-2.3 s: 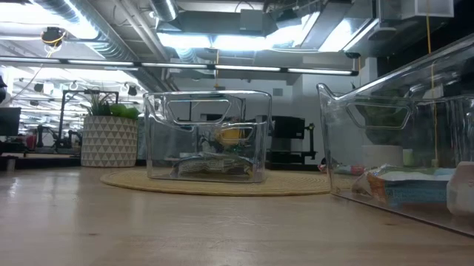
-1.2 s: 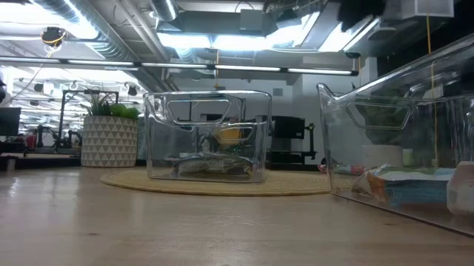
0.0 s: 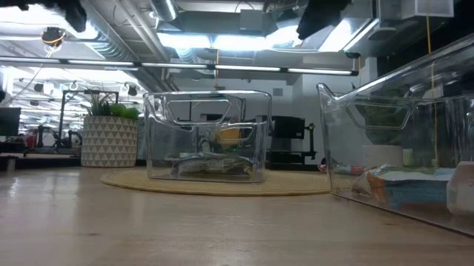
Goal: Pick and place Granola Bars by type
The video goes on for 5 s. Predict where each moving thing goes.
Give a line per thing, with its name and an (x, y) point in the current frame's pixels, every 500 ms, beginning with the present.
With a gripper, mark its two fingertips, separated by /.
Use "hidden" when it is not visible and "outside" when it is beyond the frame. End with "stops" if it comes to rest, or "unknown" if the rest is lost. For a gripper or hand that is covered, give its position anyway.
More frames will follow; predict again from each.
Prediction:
robot's left gripper: outside (122, 22)/(122, 22) (115, 43)/(115, 43) (112, 57)/(112, 57) (116, 67)/(115, 67) (117, 55)/(117, 55) stops
robot's right gripper: (300, 32)/(301, 37) (295, 29)/(297, 35) (295, 31)/(297, 37) (296, 34)/(298, 39) (297, 34)/(298, 39) (300, 35)/(301, 40) (302, 38)/(303, 43) (320, 81)/(325, 85) (337, 134)/(352, 130) (338, 155)/(356, 148) (342, 165)/(362, 157)

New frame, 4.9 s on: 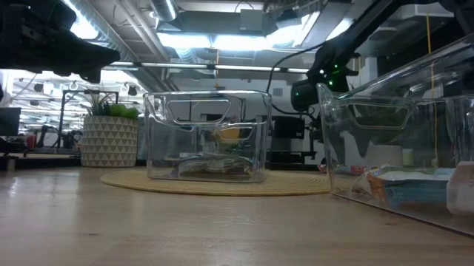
red and white wrapped granola bar: (341, 169) (341, 169) (341, 169) (341, 169) (341, 169) (341, 169) (341, 169) (341, 169) (340, 169) (341, 167) (333, 164)
robot's right gripper: (341, 164)/(362, 156) (338, 169)/(361, 162) (337, 168)/(362, 162) (334, 169)/(360, 164) (333, 177)/(360, 173) (321, 165)/(347, 161) (328, 166)/(355, 161) (337, 168)/(359, 164) (341, 168)/(355, 165) (350, 166)/(351, 166) (343, 160)/(343, 160)

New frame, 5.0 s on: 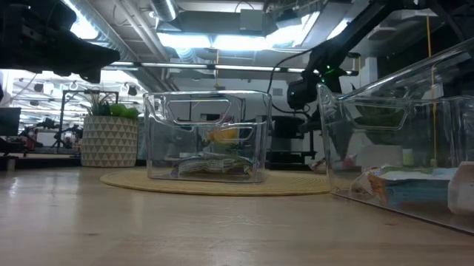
red and white wrapped granola bar: (333, 164) (322, 154) (327, 160) (331, 167) (333, 169) (333, 169) (332, 165) (329, 145) (326, 125) (325, 91) (337, 17)
robot's right gripper: (343, 160)/(343, 160) (331, 145)/(331, 145) (330, 143)/(330, 143) (327, 144)/(332, 142) (326, 157)/(345, 152) (333, 169)/(355, 163) (336, 168)/(351, 165) (333, 171)/(335, 171) (339, 161)/(340, 161) (336, 106)/(337, 106) (342, 32)/(343, 33)

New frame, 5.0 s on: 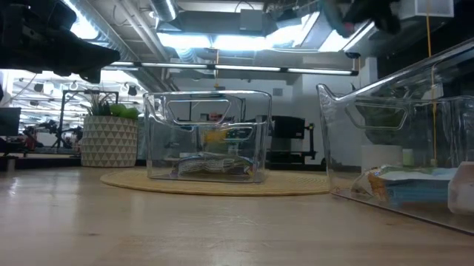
robot's right gripper: (342, 32)/(343, 33) outside outside outside outside outside outside outside outside outside outside

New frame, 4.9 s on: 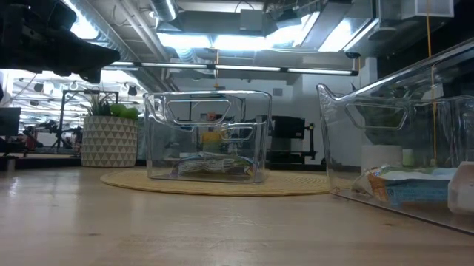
robot's right gripper: outside outside outside outside outside (383, 24)/(383, 24) (372, 69)/(372, 69) (372, 73)/(371, 73) stops

